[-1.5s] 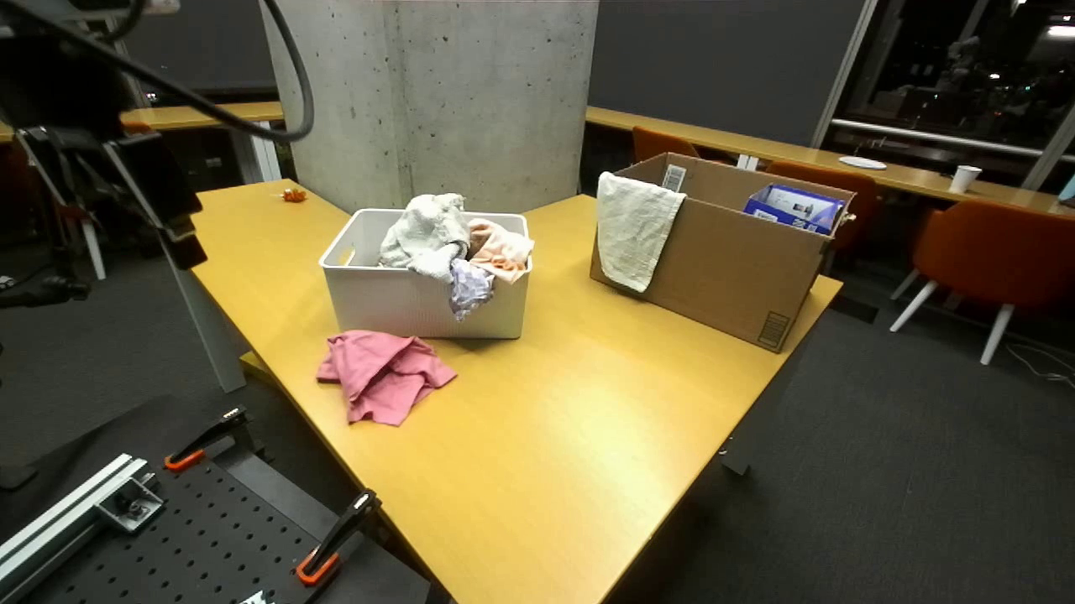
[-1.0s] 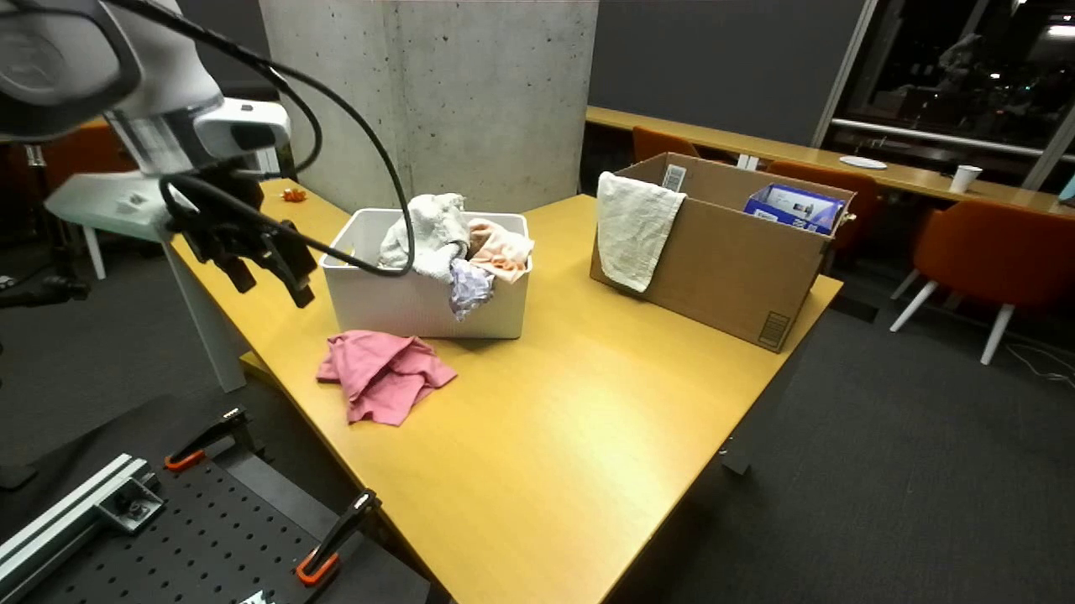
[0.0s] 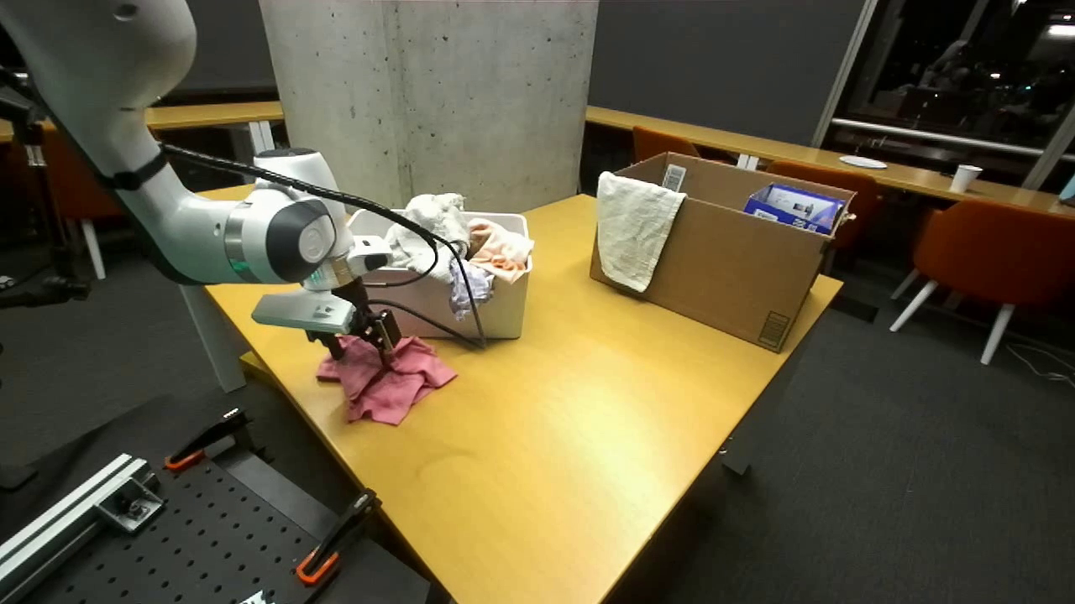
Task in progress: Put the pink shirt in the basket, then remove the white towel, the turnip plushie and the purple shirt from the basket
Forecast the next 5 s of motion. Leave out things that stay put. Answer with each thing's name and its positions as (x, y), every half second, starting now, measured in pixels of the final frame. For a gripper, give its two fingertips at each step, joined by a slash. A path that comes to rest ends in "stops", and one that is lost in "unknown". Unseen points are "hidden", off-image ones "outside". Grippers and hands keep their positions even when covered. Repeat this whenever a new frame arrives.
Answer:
pink shirt: (385, 374) (371, 371) (375, 352) (364, 271) (353, 190) (368, 201) (373, 230) (376, 250) stops
gripper: (386, 361)/(340, 356) (364, 365)/(343, 364) (366, 336)/(363, 336) (359, 259)/(355, 260) (341, 175)/(338, 176) (381, 158)/(378, 159) (372, 172)/(354, 179) (420, 155)/(382, 170) (442, 198)/(402, 208) (430, 232)/(398, 237) (422, 239)/(404, 242)

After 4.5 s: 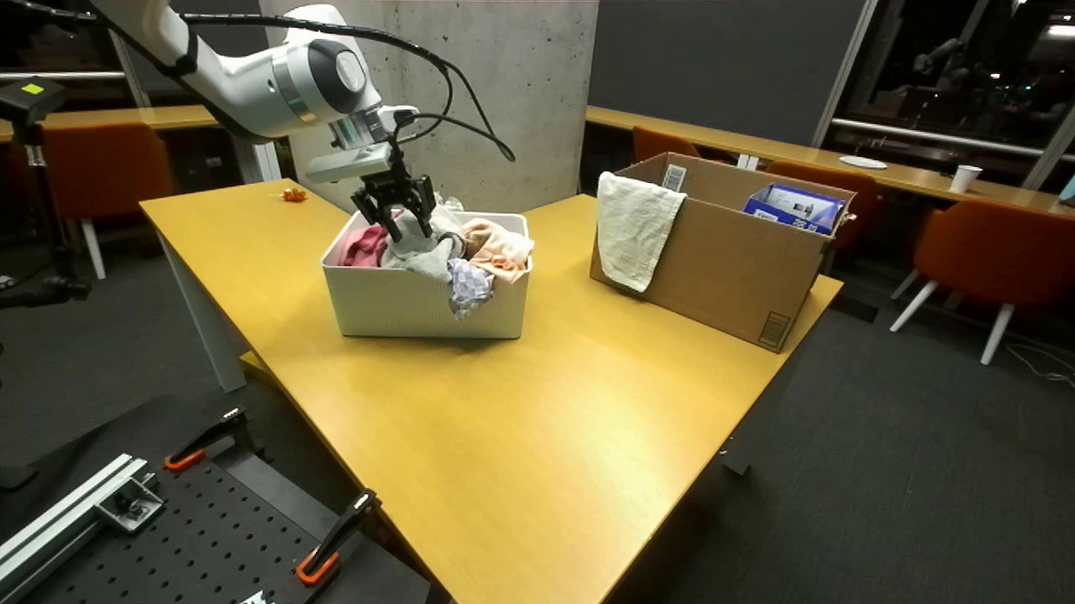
white towel: (423, 238) (423, 238) (423, 238) (423, 238) (423, 238) (421, 235) (421, 223) (457, 203) (503, 218) (512, 329) (521, 440)
gripper: (429, 233)/(399, 238) (422, 238)/(403, 241) (432, 212)/(391, 221) (441, 215)/(401, 224) (434, 227)/(416, 231) (412, 230)/(409, 230) (401, 188)/(399, 189) (448, 145)/(444, 146) (509, 153)/(505, 153) (533, 239)/(524, 237) (510, 257)/(472, 249)

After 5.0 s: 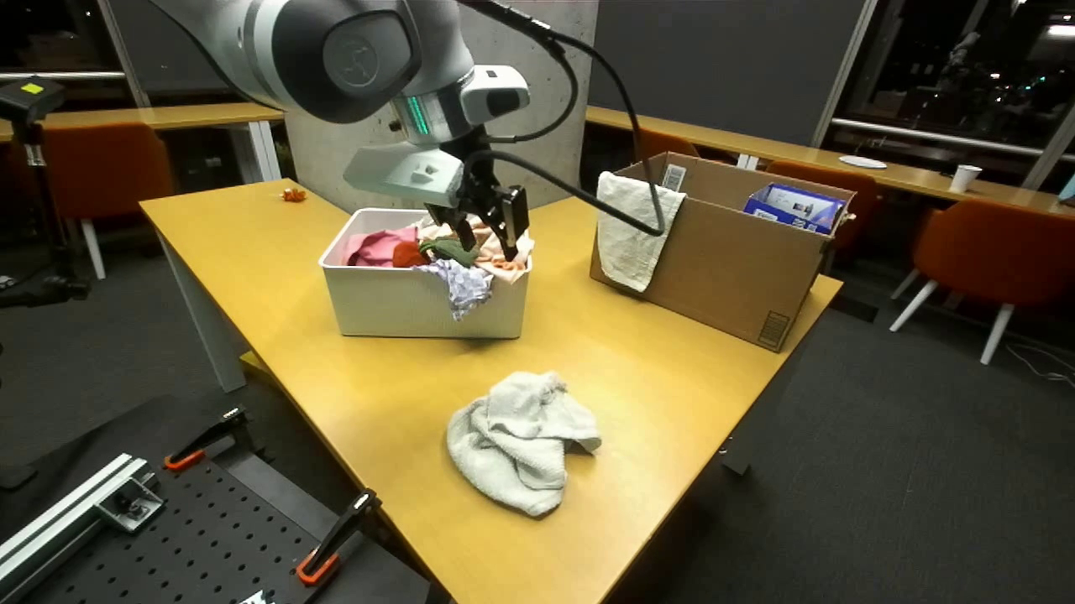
red turnip plushie with green leaves: (432, 253) (432, 253) (432, 253) (432, 253) (432, 254) (435, 258) (438, 257) (440, 249) (456, 244) (469, 278) (469, 317)
gripper: (510, 257)/(472, 249) (450, 243)/(403, 232) (438, 245)/(394, 235) (442, 246)/(400, 238) (447, 246)/(406, 239) (446, 253)/(413, 248) (437, 256)/(426, 255) (434, 240)/(433, 240) (443, 218)/(441, 218) (479, 242)/(477, 241) (461, 298)/(459, 297)

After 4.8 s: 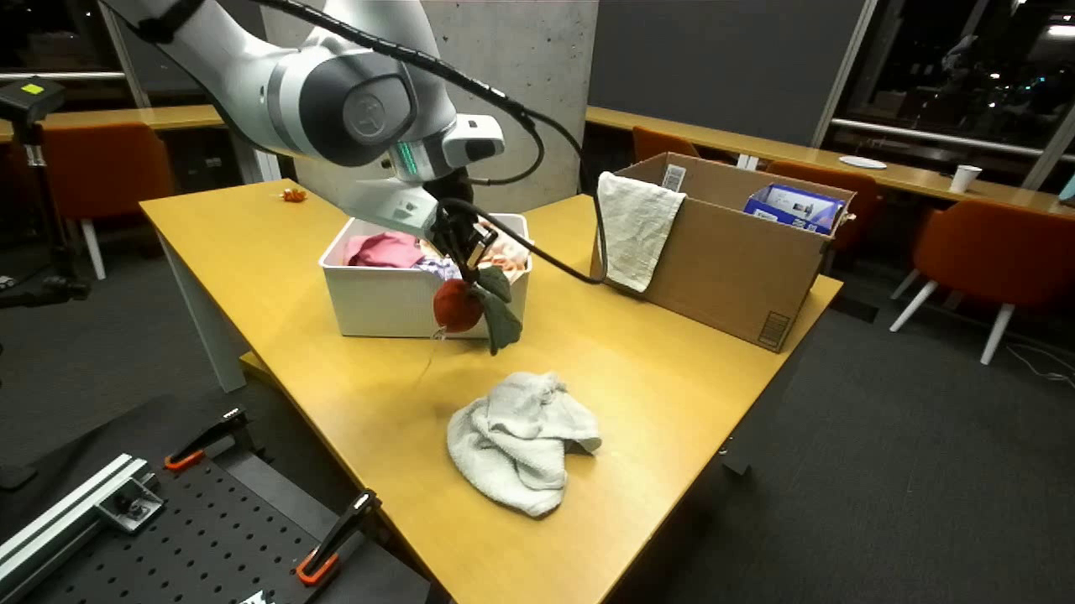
red turnip plushie with green leaves: (475, 307) (460, 332) (444, 357) stops
purple checkered shirt: (462, 284) (462, 284) (462, 284) (462, 284) (462, 284) (459, 282) (454, 276) (447, 249) (451, 224) (460, 199) (478, 171)
gripper: (473, 278)/(471, 277) (432, 310)/(430, 310) (429, 304)/(411, 299) (464, 264)/(423, 256) (472, 261)/(431, 254) (471, 274)/(440, 268) (459, 270)/(452, 269) (457, 226)/(453, 226) (459, 165)/(454, 164) (503, 119)/(498, 118) (527, 76)/(521, 75)

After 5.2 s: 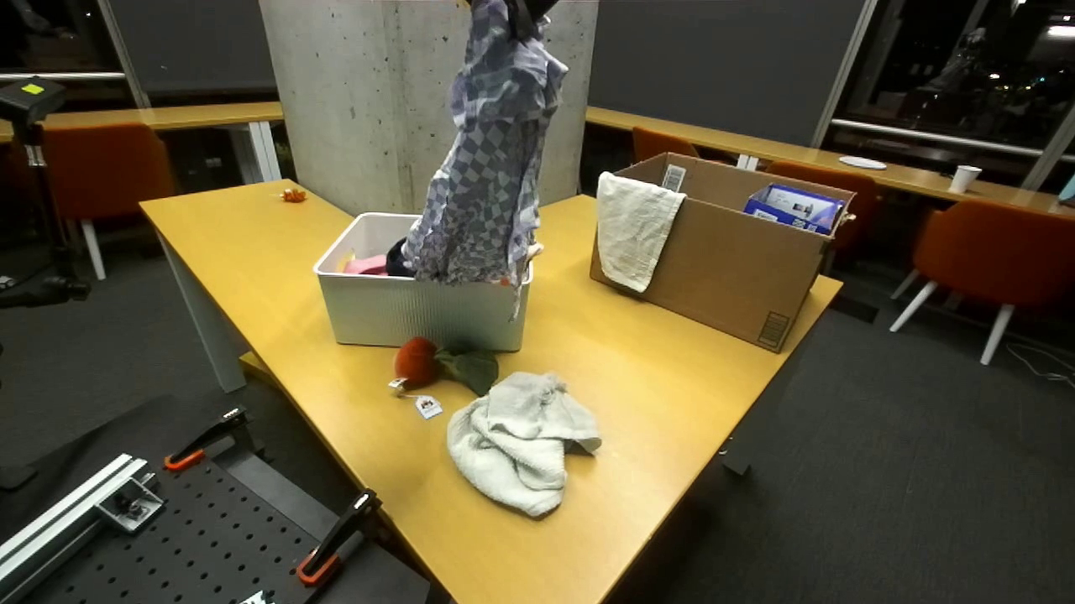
purple checkered shirt: (485, 159) (460, 221) (445, 272) (435, 318) (425, 365) (411, 391) (406, 399) (406, 399) (406, 401) (405, 398) (403, 390)
gripper: (531, 52)/(525, 51) (484, 100)/(479, 99) (417, 243)/(413, 241) (388, 320)/(384, 318) (387, 352)/(377, 347) (420, 326)/(388, 312) (428, 345)/(389, 327) (439, 359)/(400, 341) (438, 379)/(400, 361) (434, 379)/(411, 368) (420, 361)/(415, 359)

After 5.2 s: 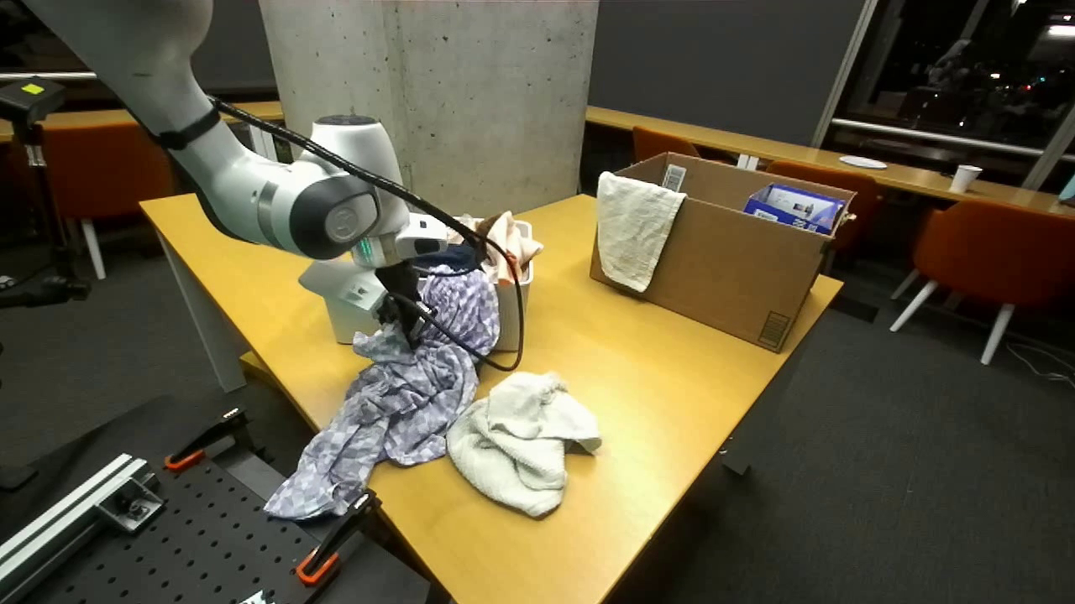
purple checkered shirt: (401, 386) (390, 356) (365, 302) (327, 279) (288, 256) (281, 246) (288, 273) (305, 370) (328, 416) (350, 435) (371, 455)
gripper: (414, 347)/(409, 344) (399, 292)/(394, 290) (362, 221)/(356, 219) (318, 196)/(311, 193) (267, 154)/(260, 151) (267, 112)/(262, 109) (277, 158)/(272, 153) (305, 277)/(301, 270) (347, 344)/(343, 338) (410, 369)/(405, 364) (405, 374)/(400, 371)

